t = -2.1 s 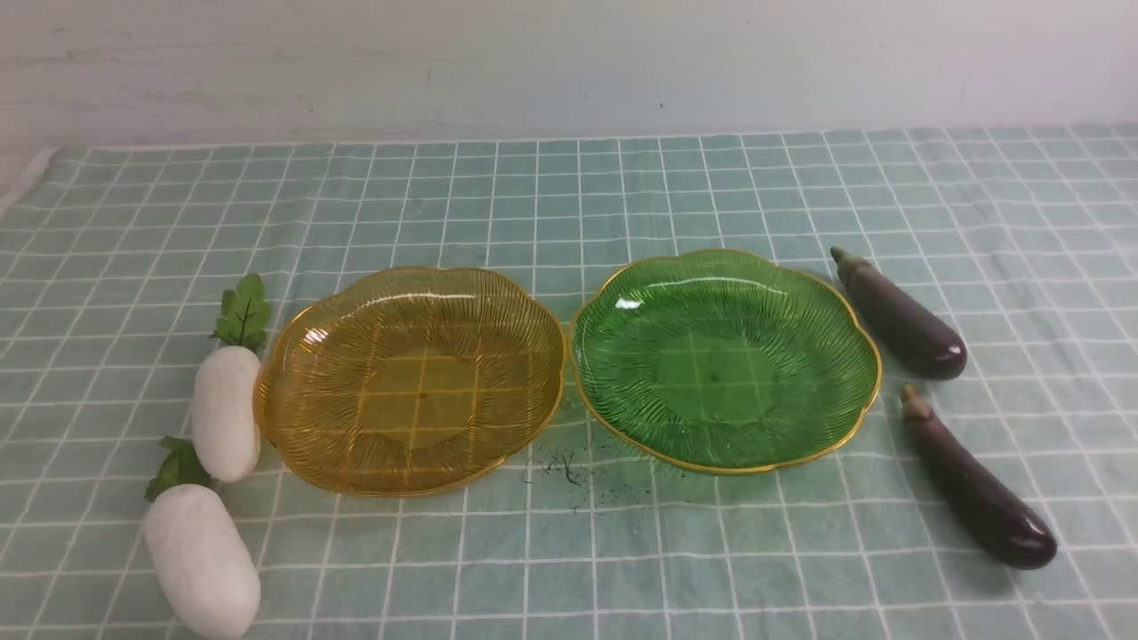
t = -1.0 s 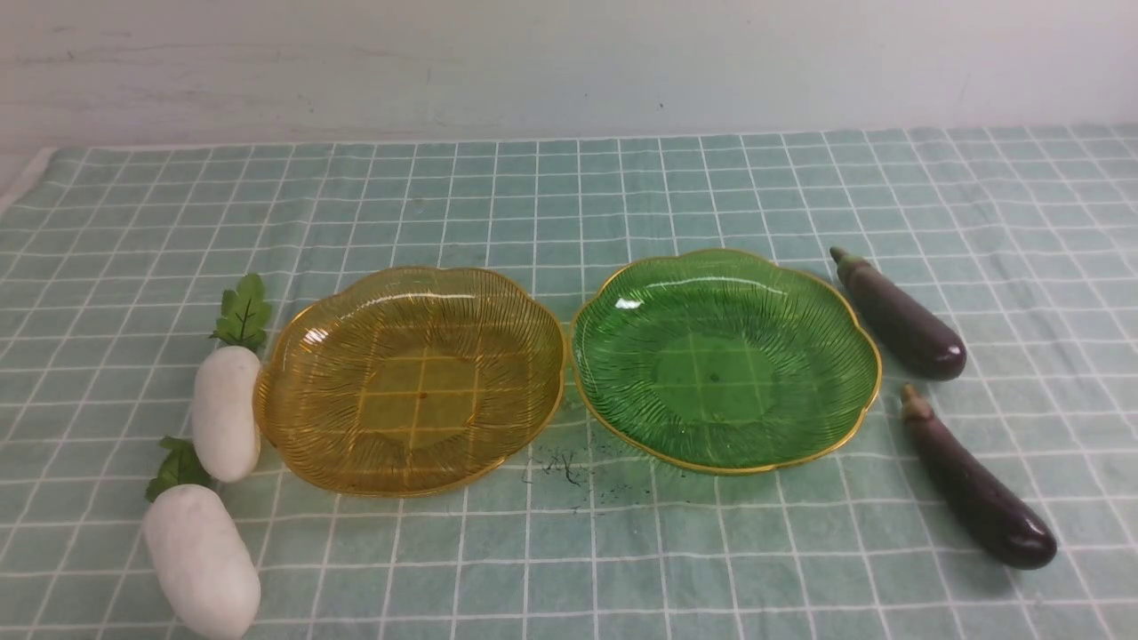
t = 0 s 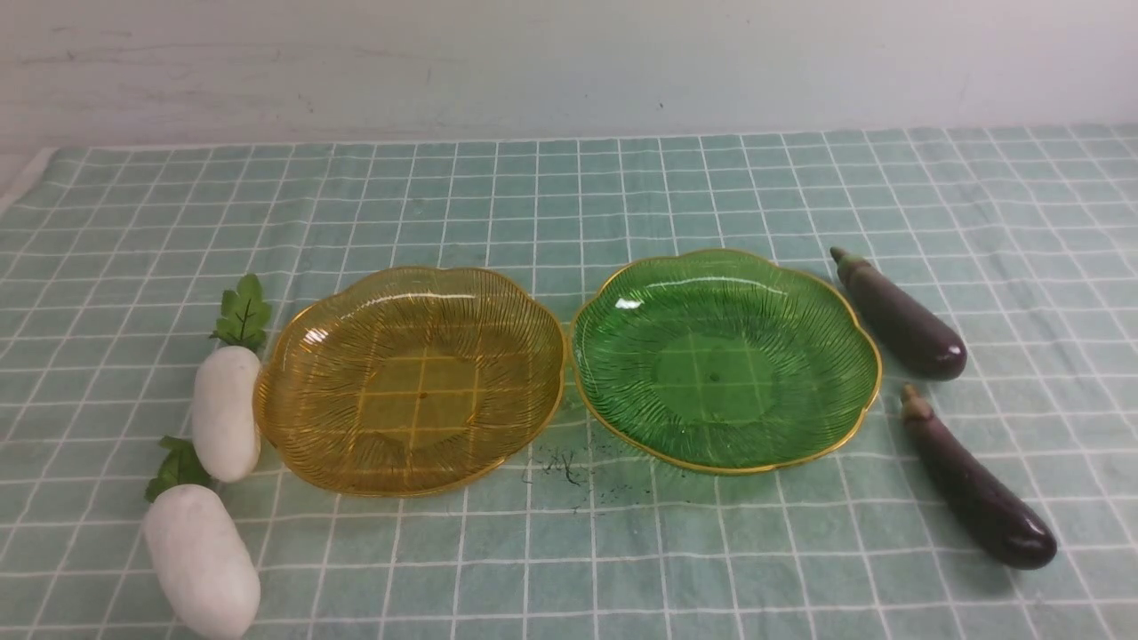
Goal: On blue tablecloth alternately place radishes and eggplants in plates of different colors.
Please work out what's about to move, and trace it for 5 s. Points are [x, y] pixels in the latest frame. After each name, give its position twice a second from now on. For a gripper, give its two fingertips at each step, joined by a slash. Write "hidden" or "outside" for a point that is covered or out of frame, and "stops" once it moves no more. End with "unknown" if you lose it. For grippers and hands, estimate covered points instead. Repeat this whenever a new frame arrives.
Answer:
purple eggplant with tan stem: [982, 487] [982, 487] [982, 487] [982, 487] [983, 488] [975, 438] [892, 275] [792, 286] [740, 348] stops
robot's right gripper: outside outside outside [1000, 458]/[1050, 456] [968, 532]/[1028, 528] [977, 512]/[1026, 509] [828, 294]/[869, 293] [784, 341]/[834, 336] [832, 277]/[890, 267] [890, 312]/[949, 301] [891, 345]/[937, 336]

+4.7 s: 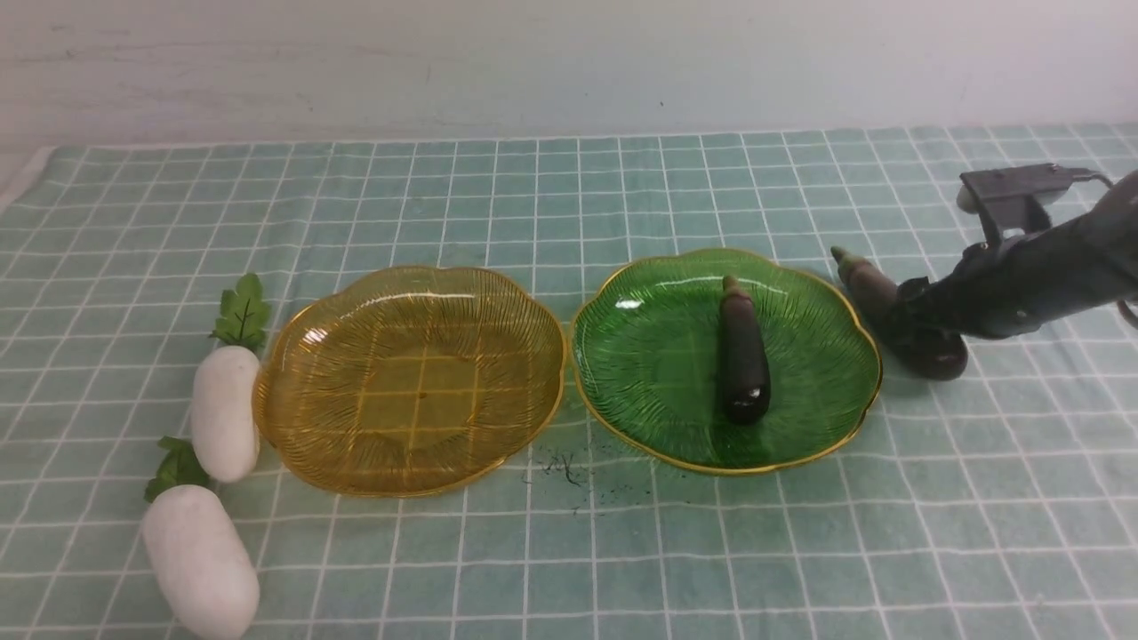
purple eggplant with tan stem: [743, 354] [739, 354] [736, 354] [734, 354] [698, 350] [666, 341] [655, 332] [660, 335] stops
purple eggplant with green stem: [903, 318] [903, 313] [883, 305] [855, 322] [771, 355] [713, 371] [703, 364] stops
robot's left gripper: outside outside outside outside outside outside outside outside [82, 572]/[82, 572] [209, 533]/[209, 533] [194, 589]/[206, 587]
robot's right gripper: [888, 333]/[946, 322] [892, 350]/[932, 342] [917, 250]/[962, 241] [842, 338]/[882, 353] [822, 372]/[882, 401] [945, 344]/[984, 350] outside outside outside stops

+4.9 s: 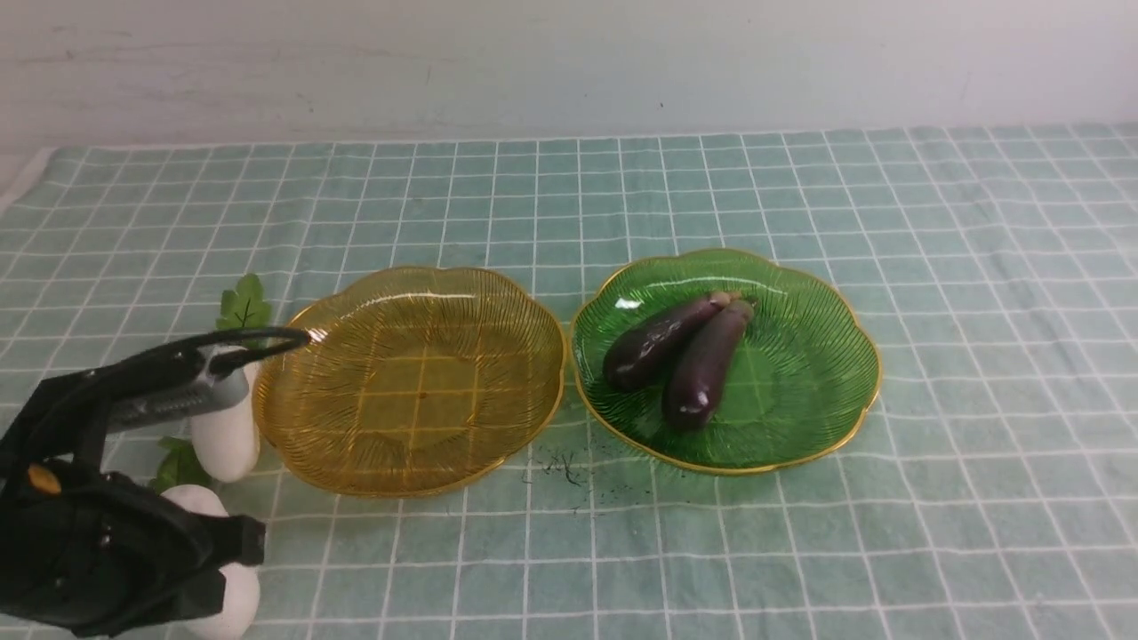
white radish with leaves: [199, 548] [199, 548] [163, 512] [129, 455] [382, 353] [471, 386] [469, 385] stops
white radish with leaves: [229, 391] [229, 391] [229, 391] [229, 391] [229, 391] [229, 391] [229, 391] [229, 391] [229, 391] [225, 390] [206, 384]
robot's left gripper: [217, 605]/[221, 604] [139, 555]/[213, 542] [162, 557]/[233, 544] [69, 444]/[153, 435] [350, 352]/[404, 345] [437, 364]/[494, 362] [366, 281]/[384, 283] [189, 315]/[200, 313] [179, 321]/[238, 306] [198, 354]/[255, 337] [214, 384]/[257, 370]

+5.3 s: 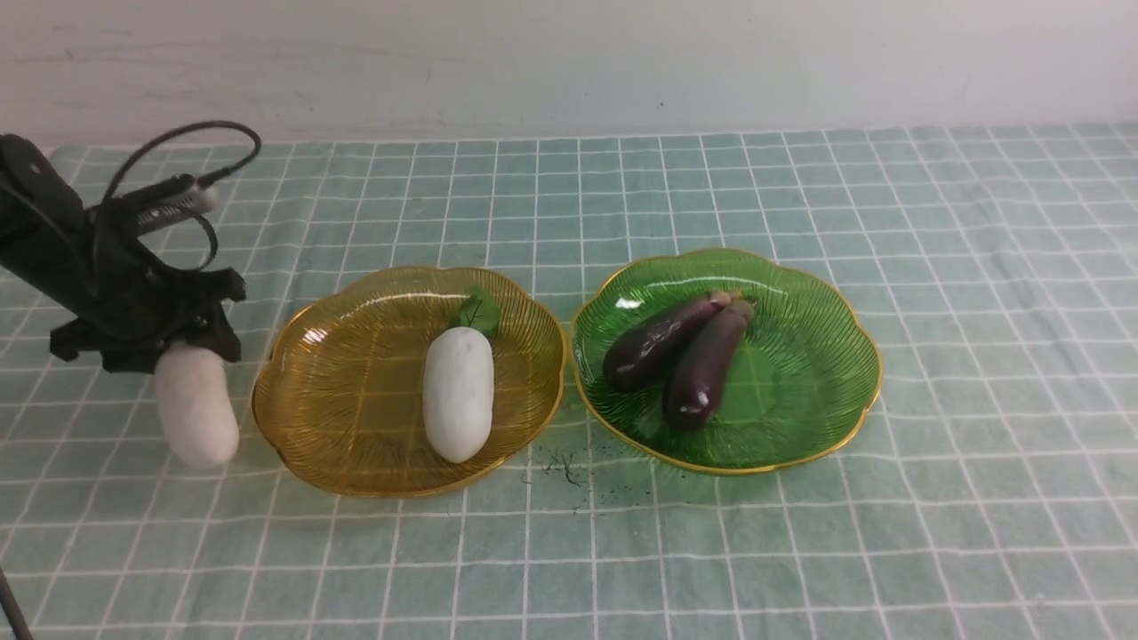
white radish with leaves: [194, 380] [227, 328] [362, 366] [395, 375] stops
robot's left gripper: [190, 367]/[232, 353] [293, 311]/[334, 305] [350, 331]/[413, 341] [341, 270]/[387, 276] [369, 259]/[369, 259] [371, 258]/[371, 258] [352, 135]/[352, 135] [314, 130]/[314, 130] [173, 184]/[173, 184] [21, 556]/[21, 556] outside

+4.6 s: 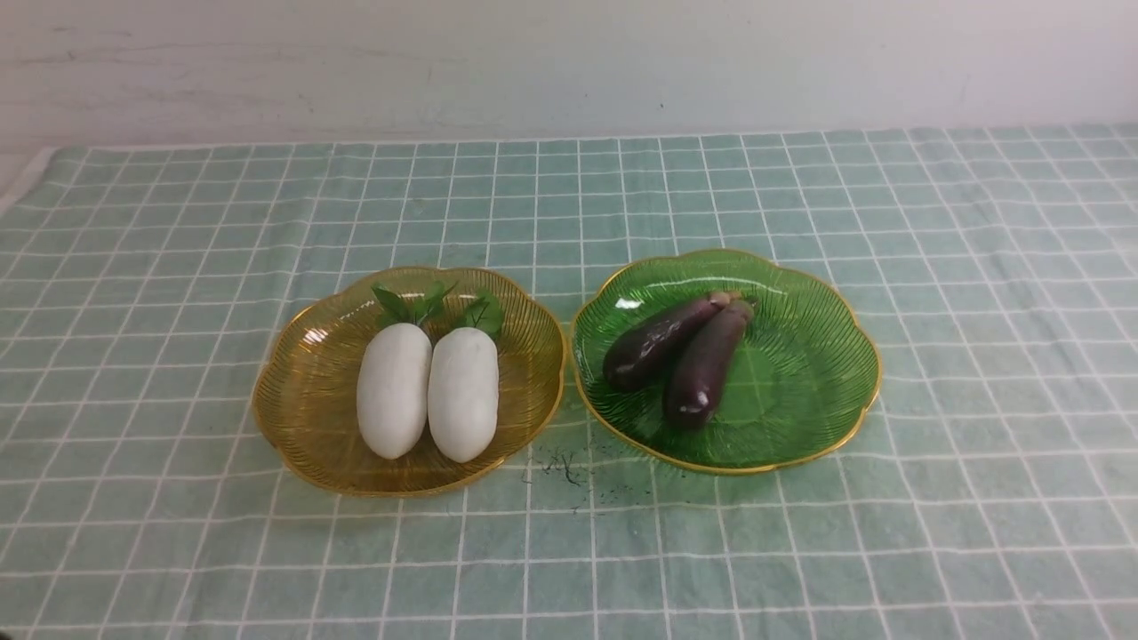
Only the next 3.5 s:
robot's left gripper: outside outside [6, 526]/[6, 526] outside outside outside stops

